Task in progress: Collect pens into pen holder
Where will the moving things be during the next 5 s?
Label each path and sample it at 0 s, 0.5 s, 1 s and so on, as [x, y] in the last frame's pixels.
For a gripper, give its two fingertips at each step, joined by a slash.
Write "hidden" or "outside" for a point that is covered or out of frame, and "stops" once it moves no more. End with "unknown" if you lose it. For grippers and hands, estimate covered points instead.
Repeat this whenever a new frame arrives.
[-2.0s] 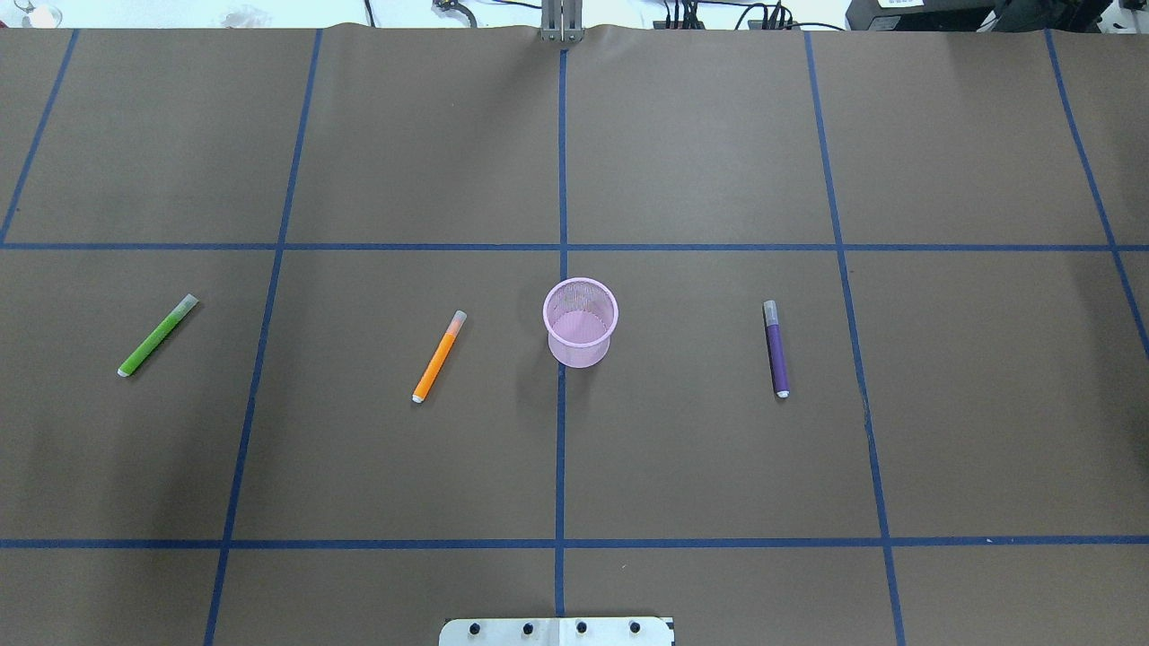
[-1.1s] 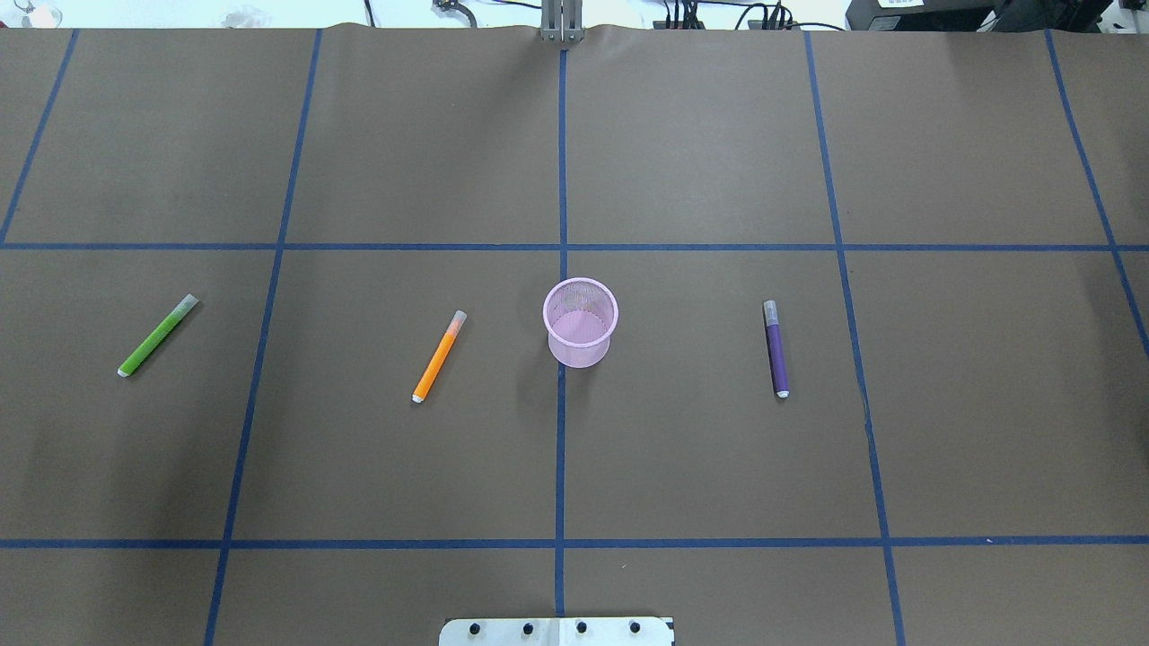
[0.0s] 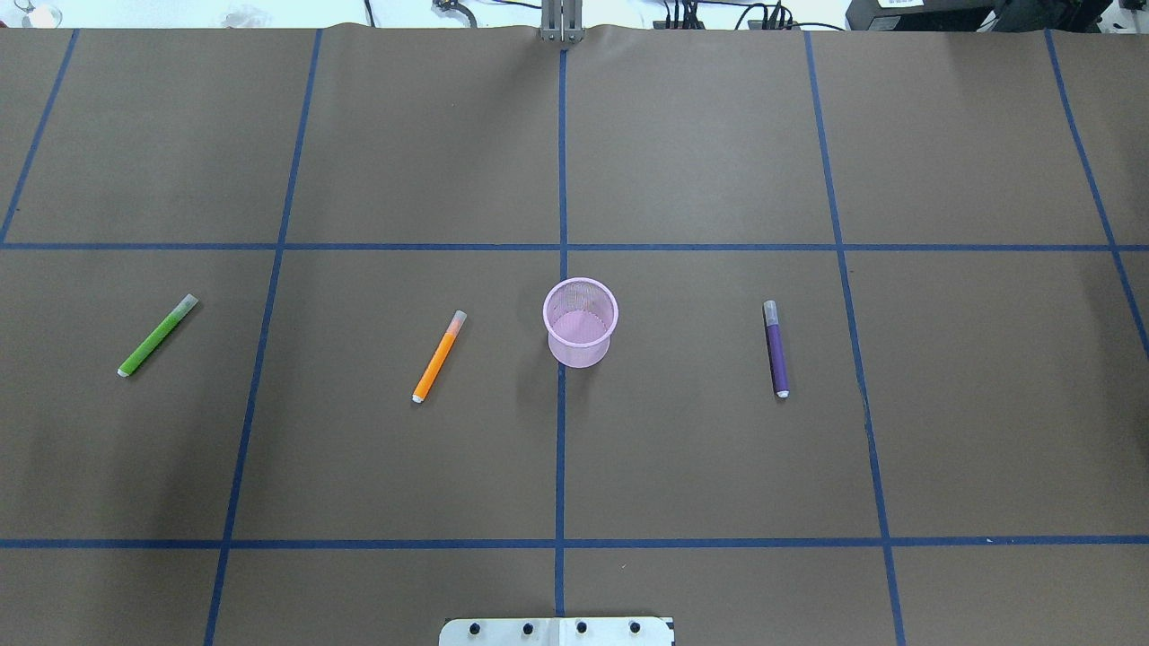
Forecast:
yellow highlighter pen: hidden hidden hidden [994, 184] [814, 165] [669, 190] [594, 221] [581, 271] [585, 334] stops
robot's left gripper: outside outside outside outside outside outside outside outside outside [76, 250]/[133, 269] [121, 295]/[170, 323]
robot's right gripper: outside outside outside [979, 184]/[991, 182] [792, 159]/[805, 160] [647, 192]/[661, 193] [576, 224]/[590, 224] [575, 247]/[589, 246] [560, 256]/[624, 255] [638, 252]/[700, 253] [806, 213]/[871, 225]

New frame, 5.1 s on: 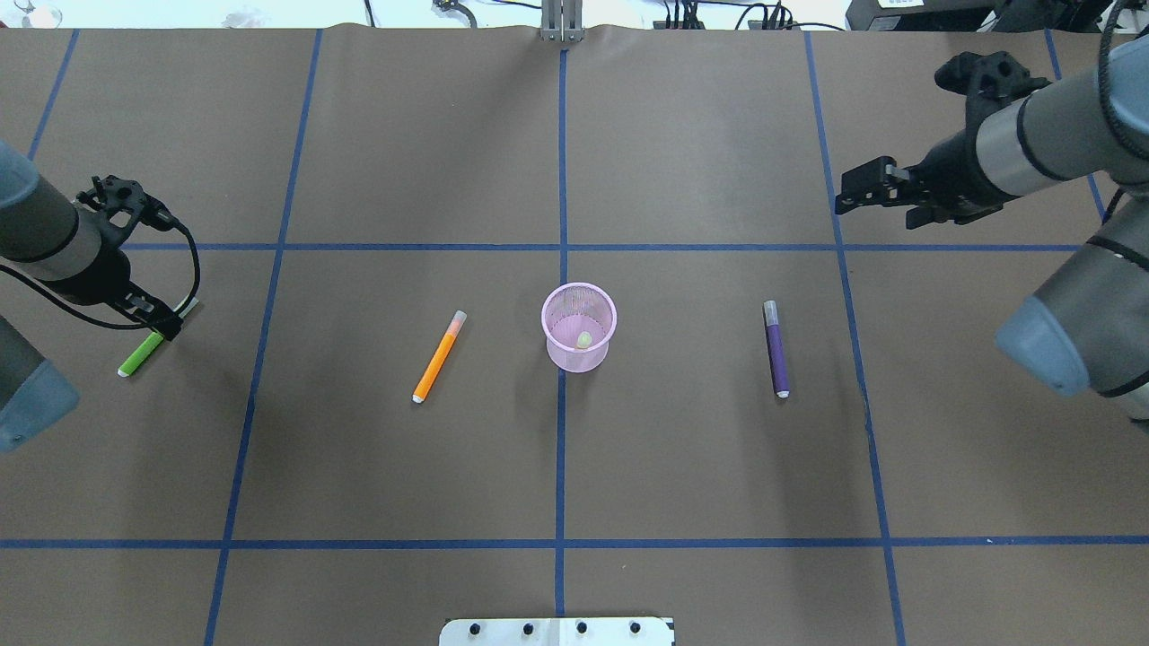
green highlighter pen: [158, 336] [158, 336] [158, 336] [158, 336] [158, 336] [176, 321] [284, 256] [460, 241] [555, 271] [589, 293] [584, 312]
robot's left gripper: [126, 306]/[174, 335] [137, 323]/[178, 355] [150, 314]/[187, 347] [147, 314]/[179, 340] [153, 317]/[177, 337] [174, 314]/[182, 321] [300, 239]/[307, 246] [480, 219]/[488, 229] [562, 253]/[571, 263] [596, 276]/[605, 285] [590, 262]/[603, 273]
robot's right gripper: [842, 208]/[907, 221] [983, 206]/[1043, 213] [1034, 213]/[1090, 217] [1045, 218]/[1101, 221] [1046, 216]/[1101, 219] [1048, 203]/[1104, 207] [1053, 196]/[1109, 200] [1053, 194]/[1110, 198] [1050, 190]/[1107, 195] [1046, 191]/[1104, 197] [1017, 202]/[1076, 209]

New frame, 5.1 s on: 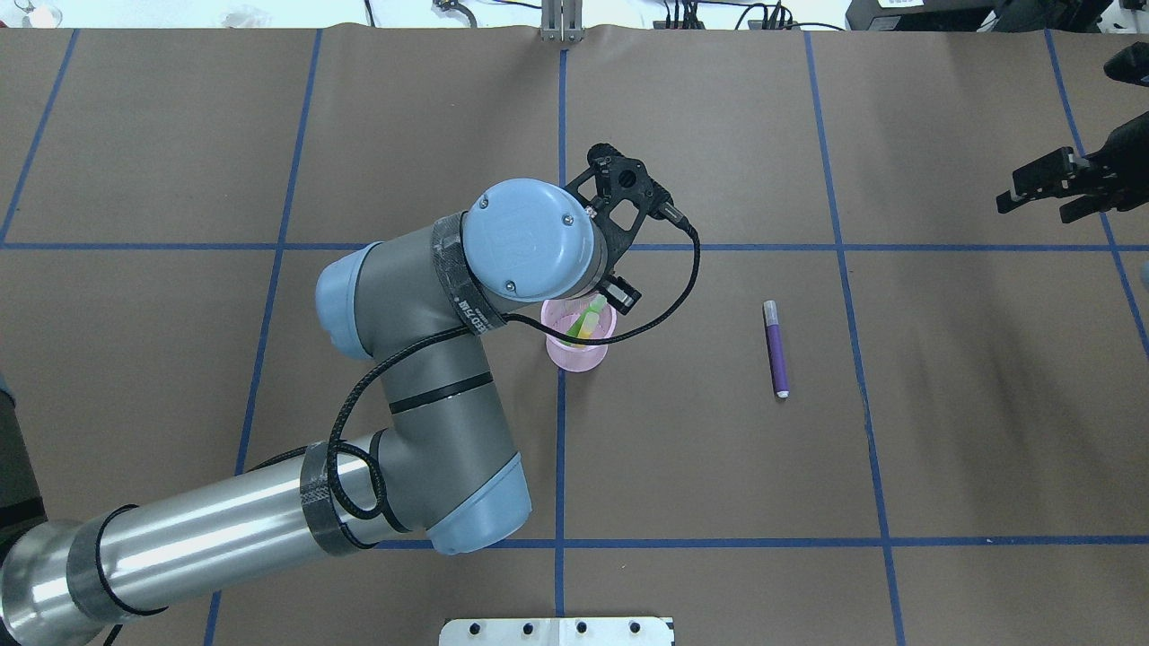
purple highlighter pen: [776, 350] [776, 350] [776, 350] [776, 350] [776, 350] [776, 350] [776, 350] [776, 350] [777, 345] [745, 320] [686, 306]
robot's left gripper: [584, 256]/[604, 273] [479, 222]/[544, 258] [293, 237]/[359, 261] [262, 239]/[328, 261] [255, 239]/[322, 261] [247, 243]/[314, 265] [246, 244]/[313, 266] [246, 243]/[313, 265] [246, 243]/[313, 265] [243, 238]/[310, 260] [234, 234]/[302, 255]
robot's right gripper: [999, 208]/[1058, 216] [876, 245]/[935, 261] [760, 317]/[820, 328] [756, 331]/[809, 331] [751, 329]/[800, 328] [749, 339]/[795, 337] [758, 345]/[798, 343] [765, 348]/[796, 347] [768, 345]/[780, 344] [740, 315]/[752, 316] [667, 289]/[679, 293]

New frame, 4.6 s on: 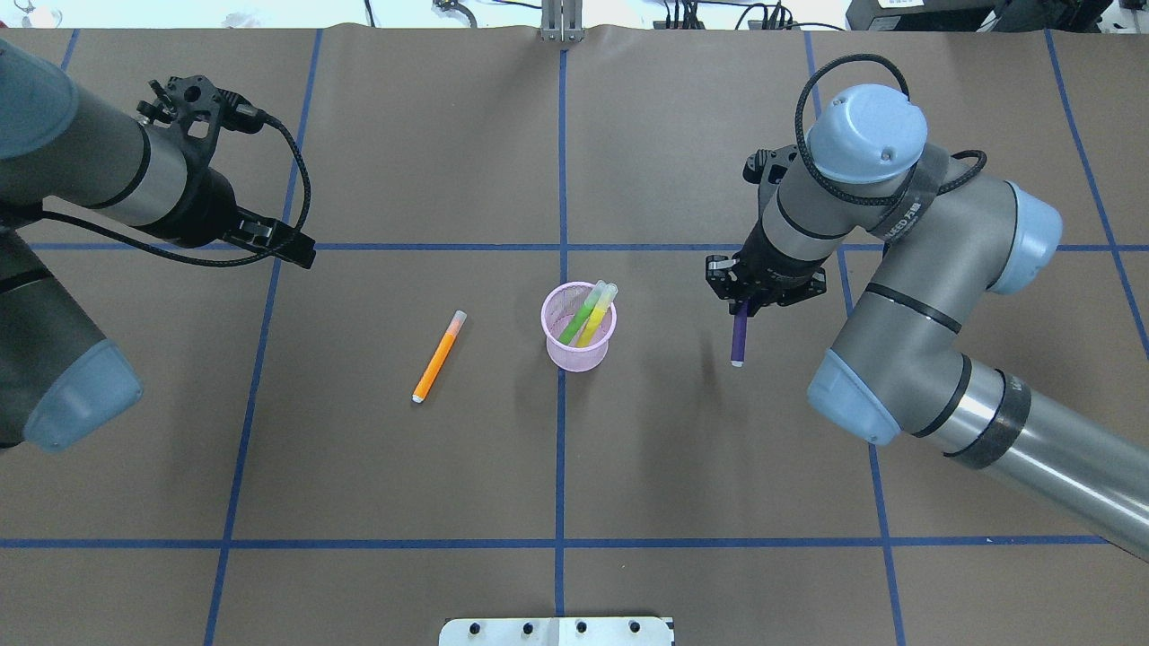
purple highlighter pen: [740, 316] [676, 304] [637, 296] hidden hidden hidden hidden [591, 321] stops
robot's left gripper: [242, 237]/[309, 259] [234, 234]/[302, 255] [233, 235]/[300, 256] [233, 236]/[300, 257] [233, 237]/[300, 258] [233, 237]/[301, 258] [248, 242]/[316, 261] [349, 271]/[410, 293] [387, 291]/[436, 320] [402, 320]/[447, 346] [415, 333]/[455, 356]
robot's right gripper: [731, 310]/[744, 311] [657, 286]/[669, 291] [625, 277]/[637, 283] [619, 282]/[631, 289] [613, 286]/[625, 293] [591, 279]/[623, 298] [602, 268]/[656, 299] [717, 252]/[777, 270] [842, 233]/[907, 242] [899, 229]/[976, 239] [910, 233]/[987, 243]

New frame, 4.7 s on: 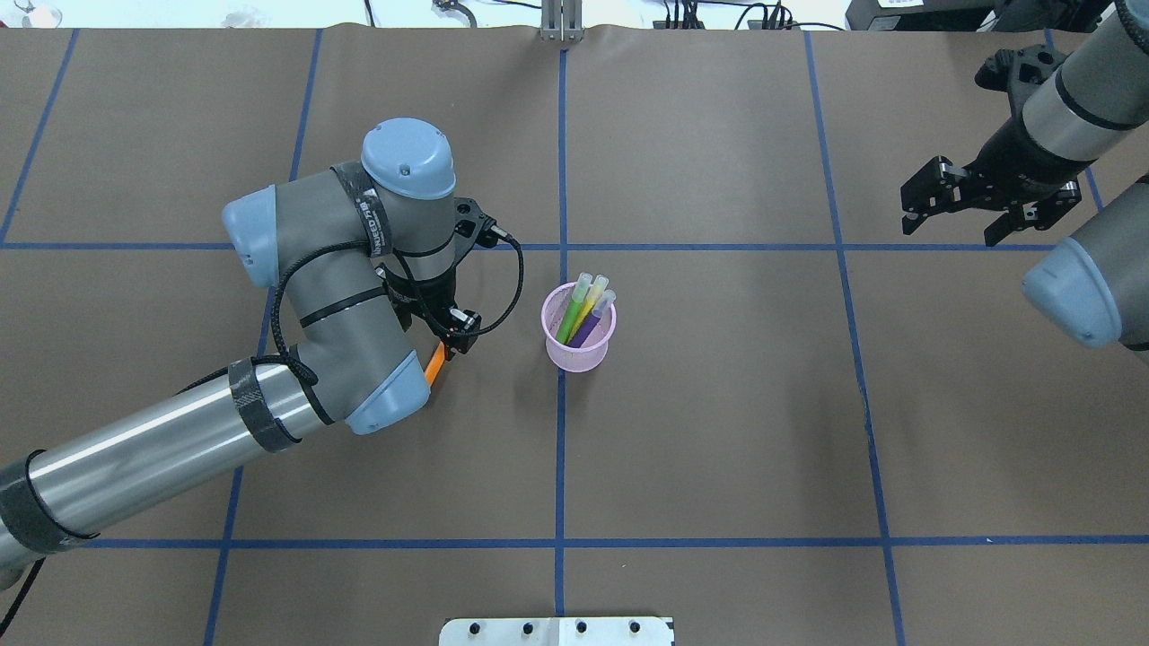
orange highlighter pen: [440, 357] [440, 357] [440, 357] [440, 357] [440, 357] [440, 356] [443, 346] [485, 312] [528, 279] [567, 253] [579, 283]
robot's left gripper: [408, 328]/[452, 354] [421, 334]/[458, 354] [426, 337]/[458, 355] [428, 342]/[455, 357] [429, 344]/[454, 358] [436, 350]/[446, 355] [441, 331]/[451, 336] [479, 251]/[491, 257] [560, 191]/[573, 197] [572, 234]/[584, 240] [587, 273]/[598, 280]
robot's right gripper: [907, 231]/[983, 241] [912, 233]/[988, 243] [913, 233]/[990, 243] [914, 232]/[990, 242] [914, 231]/[990, 241] [912, 229]/[988, 240] [913, 213]/[989, 225] [913, 204]/[989, 216] stops

